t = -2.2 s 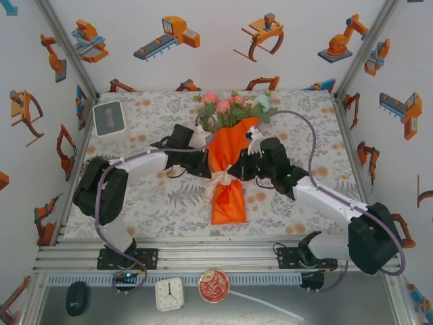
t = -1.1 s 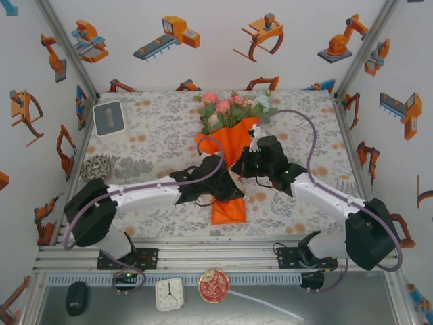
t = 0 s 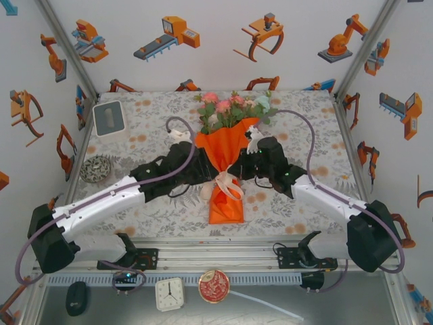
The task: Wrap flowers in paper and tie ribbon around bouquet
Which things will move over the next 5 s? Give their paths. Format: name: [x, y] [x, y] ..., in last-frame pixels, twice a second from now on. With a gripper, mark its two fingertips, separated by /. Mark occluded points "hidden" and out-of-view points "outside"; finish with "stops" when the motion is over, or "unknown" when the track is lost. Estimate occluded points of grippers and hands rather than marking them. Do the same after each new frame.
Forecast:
robot's left gripper: [203, 162]/[212, 160] [207, 168]/[217, 161] [216, 166]/[216, 166] [214, 166]/[214, 166] [209, 164]/[209, 164] [204, 165]/[204, 165] [204, 173]/[208, 172] [213, 143]/[222, 147] [227, 162]/[233, 166] [231, 167]/[232, 167] [237, 160]/[237, 160]
robot's right gripper: [231, 160]/[231, 160] [221, 169]/[221, 169] [220, 171]/[224, 169] [229, 186]/[238, 184] [225, 192]/[232, 191] [232, 193]/[232, 193] [230, 185]/[231, 185] [230, 190]/[231, 189] stops

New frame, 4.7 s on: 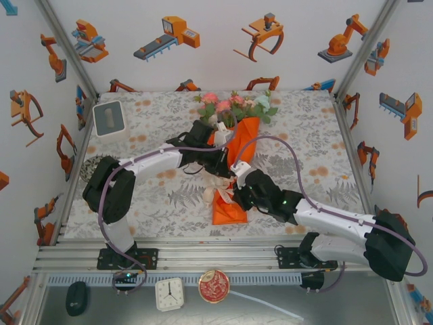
cream ribbon: [219, 187] [219, 187] [219, 187] [219, 188] [219, 188] [219, 189] [221, 188] [227, 183] stops
robot's left gripper: [234, 166]/[234, 166] [237, 159]/[237, 159] [235, 167]/[241, 171] [229, 167]/[237, 172] [239, 167]/[243, 169] [238, 175]/[244, 179] [244, 176]/[244, 176] [232, 146]/[232, 146] [198, 144]/[202, 142] [217, 165]/[227, 168] [232, 154]/[234, 155]

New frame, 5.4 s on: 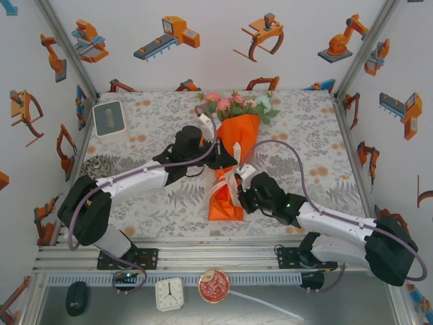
flower bouquet in orange paper: [230, 146] [230, 150] [229, 153] stops
cream ribbon: [227, 181] [225, 178] [222, 184] [220, 186] [218, 186] [218, 187] [220, 188] stops
robot's left gripper: [235, 150]/[235, 150] [224, 153]/[227, 153] [219, 151]/[227, 154] [230, 149]/[243, 155] [240, 162]/[242, 163] [222, 151]/[224, 151] [234, 148]/[240, 153] [242, 167]/[247, 174] [243, 175]/[245, 177] [251, 170]/[251, 170] [246, 168]/[250, 174]
robot's right gripper: [235, 192]/[235, 192] [235, 191]/[235, 191] [235, 190]/[235, 190] [227, 180]/[227, 180] [228, 179]/[228, 179] [230, 181]/[230, 181] [236, 188]/[236, 188] stops

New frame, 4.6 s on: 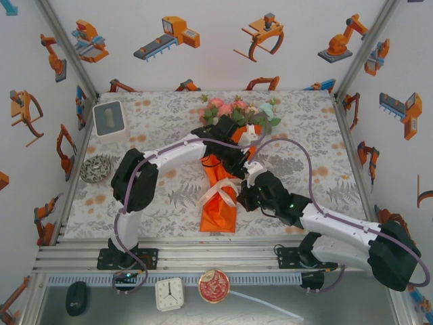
robot's left gripper: [251, 170]/[251, 170] [246, 170]/[249, 175] [248, 174]/[248, 174] [252, 157]/[252, 157] [222, 160]/[223, 161] [200, 161]/[209, 163] [214, 137]/[223, 143] [237, 153]/[243, 160] [236, 164]/[239, 168] [212, 171]/[217, 176] [233, 153]/[237, 160]
robot's right gripper: [237, 189]/[237, 189] [237, 189]/[237, 189] [237, 189]/[237, 189] [237, 188]/[237, 188] [238, 187]/[238, 187] [235, 184]/[235, 184] [229, 176]/[229, 176] [233, 187]/[243, 184] [237, 187]/[237, 187] [234, 180]/[234, 180] [228, 192]/[228, 192]

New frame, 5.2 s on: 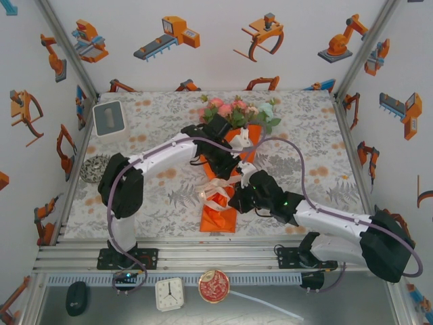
robot's left gripper: [234, 166]/[237, 172] [231, 176]/[232, 179] [239, 164]/[240, 165] [229, 170]/[231, 173] [231, 177]/[231, 177] [232, 164]/[233, 165] [230, 174]/[232, 176] [232, 174]/[235, 177] [233, 177]/[235, 180] [232, 176]/[232, 176] [236, 167]/[236, 167]
robot's right gripper: [229, 193]/[229, 193] [229, 194]/[229, 194] [230, 192]/[230, 192] [231, 192]/[231, 192] [228, 205]/[228, 205] stops

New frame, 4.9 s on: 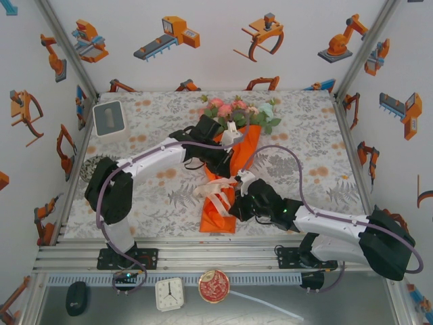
robot's left gripper: [236, 167]/[236, 167] [230, 172]/[232, 175] [231, 175]/[234, 178] [234, 178]/[234, 178] [238, 167]/[238, 167] [234, 172]/[234, 172] [233, 170]/[233, 170] [226, 169]/[226, 169] [226, 165]/[226, 165] [228, 164]/[228, 164] [227, 160]/[231, 161]
robot's right gripper: [229, 201]/[229, 201] [229, 201]/[229, 201] [229, 201]/[229, 201] [229, 201]/[229, 201] [230, 200]/[230, 200] [237, 181]/[238, 181] [234, 174]/[234, 174] [223, 175]/[224, 175] [224, 178]/[226, 176] [223, 173]/[228, 170] [222, 169]/[222, 169]

